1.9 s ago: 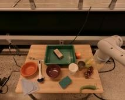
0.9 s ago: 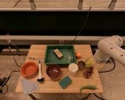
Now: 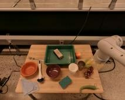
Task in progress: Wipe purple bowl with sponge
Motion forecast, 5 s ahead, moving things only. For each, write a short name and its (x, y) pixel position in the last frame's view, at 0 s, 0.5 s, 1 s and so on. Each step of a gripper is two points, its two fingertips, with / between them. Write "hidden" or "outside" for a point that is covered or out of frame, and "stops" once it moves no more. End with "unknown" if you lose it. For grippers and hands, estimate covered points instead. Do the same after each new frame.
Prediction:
teal sponge: (65, 82) (65, 82) (65, 82) (65, 82) (65, 82) (65, 82) (65, 82) (65, 82) (65, 83) (65, 83) (64, 79)
robot's right gripper: (96, 71)/(93, 60) (96, 71)/(93, 60) (91, 75)/(86, 64) (80, 80)/(73, 68) (71, 82)/(64, 72) (69, 84)/(62, 75) (69, 85)/(62, 75) (70, 86)/(63, 76) (69, 86)/(64, 78) (66, 83)/(66, 82) (66, 79)/(66, 78)

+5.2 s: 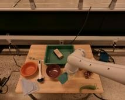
teal sponge: (64, 78) (60, 72) (56, 71) (54, 70) (51, 71) (51, 71) (55, 71) (55, 67) (51, 67) (50, 69) (55, 71)
robot's right gripper: (66, 77)/(66, 76) (62, 71)/(62, 71) (58, 70)/(58, 69) (56, 69)/(55, 69) (52, 69)/(52, 69) (50, 72)/(50, 71) (57, 70)/(56, 69) (57, 66)/(57, 65) (53, 65)/(52, 65) (51, 67)/(50, 67) (58, 71)/(57, 70)

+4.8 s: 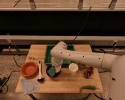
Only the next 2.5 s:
teal sponge: (53, 71) (58, 70) (57, 67) (57, 69) (57, 71) (57, 73)
purple bowl: (53, 71) (56, 71) (56, 72) stops
robot's right gripper: (54, 70)/(54, 69) (60, 69)/(60, 69) (59, 66)/(58, 66) (54, 69)/(54, 68) (57, 73)/(56, 72) (60, 73)/(56, 69)

